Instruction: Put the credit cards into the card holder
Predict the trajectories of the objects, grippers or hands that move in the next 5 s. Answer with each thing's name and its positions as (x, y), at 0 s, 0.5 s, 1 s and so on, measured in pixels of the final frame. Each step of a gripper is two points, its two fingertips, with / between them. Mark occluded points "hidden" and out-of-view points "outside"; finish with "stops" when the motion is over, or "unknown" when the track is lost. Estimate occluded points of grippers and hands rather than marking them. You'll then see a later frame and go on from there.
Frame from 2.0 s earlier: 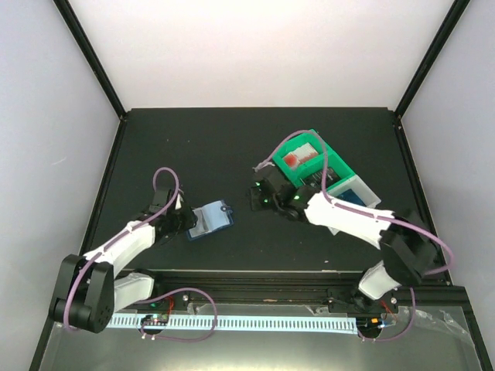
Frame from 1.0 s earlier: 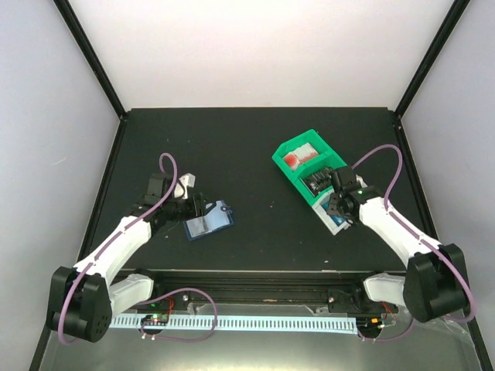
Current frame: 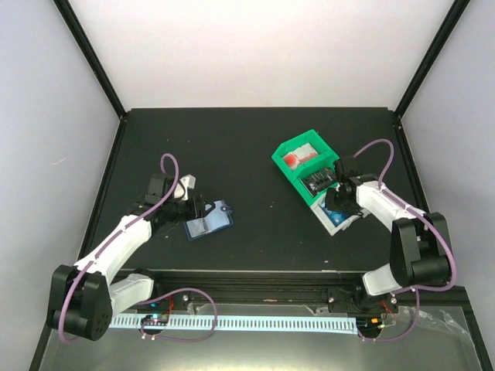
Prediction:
right gripper: (329, 209)/(326, 200) (329, 210)/(326, 201) (329, 210)/(326, 201) (327, 210)/(324, 201) (325, 213)/(322, 203) (322, 216)/(319, 206) (315, 221)/(312, 211) stops

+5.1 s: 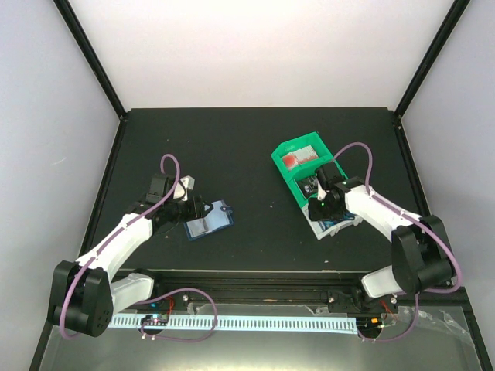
blue credit card: (331, 215) (331, 215) (331, 215) (331, 215) (330, 216) (330, 216) (330, 216) (322, 216) (296, 213) (261, 208) (229, 211)
left gripper: (211, 209)/(213, 205) (211, 209)/(213, 205) (210, 209)/(213, 205) (210, 209)/(213, 205) (210, 209)/(212, 205) (209, 209)/(211, 205) (209, 209)/(211, 205) (209, 209)/(211, 205) (204, 213)/(206, 208) (195, 218)/(197, 213) (189, 224)/(191, 219)
right gripper: (312, 220)/(309, 211) (311, 220)/(308, 211) (311, 220)/(308, 212) (310, 223)/(307, 214) (309, 224)/(306, 216) (309, 223)/(306, 215) (311, 222)/(308, 214) (314, 221)/(311, 214) (294, 217)/(292, 211) (261, 211)/(259, 207) (228, 213)/(227, 210)

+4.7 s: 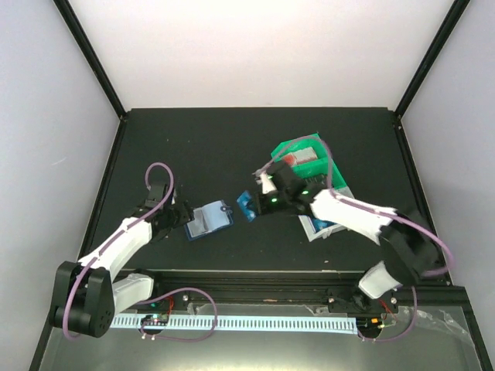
blue card holder: (209, 220) (209, 220) (207, 220) (210, 220) (212, 220) (214, 220) (218, 220) (222, 220) stops
blue credit card: (247, 206) (218, 214) (209, 216) (205, 219) (204, 220) (207, 221) (212, 221) (216, 222) stops
left gripper: (192, 220)/(193, 215) (188, 226)/(190, 222) (188, 225)/(189, 221) (192, 224)/(193, 220) (193, 223)/(194, 219) (193, 224)/(195, 219) (194, 224)/(196, 219) (196, 224)/(198, 219) (202, 223)/(203, 219) stops
right gripper: (248, 209)/(247, 205) (215, 216)/(214, 213) (208, 219)/(207, 216) (202, 221)/(201, 218) (201, 221)/(201, 218) (204, 222)/(203, 218) (211, 226)/(207, 219) stops

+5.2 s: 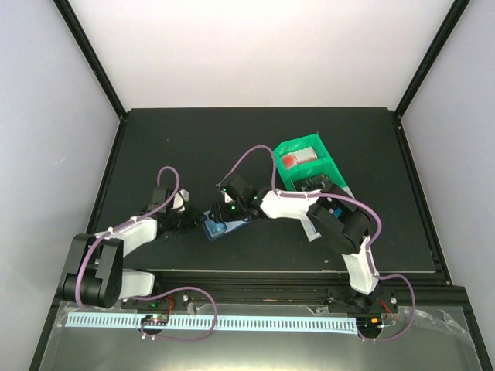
blue credit card: (325, 218) (325, 218) (325, 218) (325, 218) hidden hidden hidden hidden (315, 221) stops
left gripper: (204, 220)/(206, 216) (195, 219)/(195, 210) (195, 213)/(195, 203) (195, 211)/(195, 199) (195, 211)/(195, 199) (196, 211)/(196, 200) (196, 211)/(196, 200) (196, 211)/(196, 200) (196, 211)/(196, 200) (200, 210)/(200, 201) (201, 210)/(202, 201)
right gripper: (213, 223)/(209, 214) (245, 196)/(241, 183) (283, 217)/(281, 204) (295, 226)/(293, 213) (293, 228)/(291, 214) (296, 229)/(294, 216) (296, 230)/(294, 216) (296, 230)/(294, 216) (298, 230)/(297, 217) (301, 230)/(300, 217) (297, 229)/(296, 216)

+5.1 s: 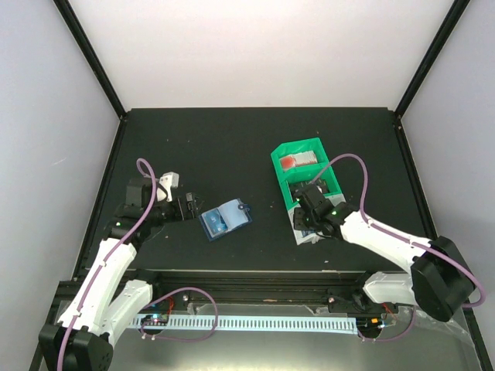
blue credit card: (315, 221) (315, 221) (315, 223) (315, 223) (315, 223) (314, 223) (313, 223) (312, 223) (310, 223) (306, 222) (302, 222)

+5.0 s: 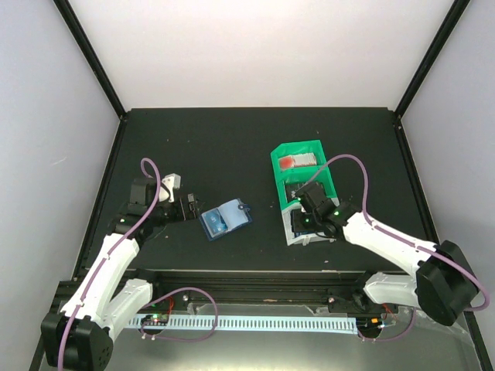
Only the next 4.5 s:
blue credit card: (302, 222) (295, 209) (245, 202) (234, 199) (223, 195) (204, 200) (206, 209) (208, 214) (211, 219) (213, 221)
left gripper: (204, 210)/(205, 202) (210, 210)/(210, 202) (224, 212)/(226, 207) (233, 209)/(234, 205) (224, 203)/(225, 200) (205, 206)/(207, 203) (207, 215)/(209, 211) (208, 220)/(210, 217) (211, 224)/(212, 221) (213, 226)/(214, 223)
right gripper: (293, 230)/(292, 222) (297, 207)/(296, 203) (247, 199)/(246, 196) (237, 196)/(235, 193) (242, 205)/(240, 197) (232, 207)/(227, 196) (222, 215)/(217, 202) (229, 216)/(224, 207) (234, 215)/(230, 206) (241, 230)/(237, 218)

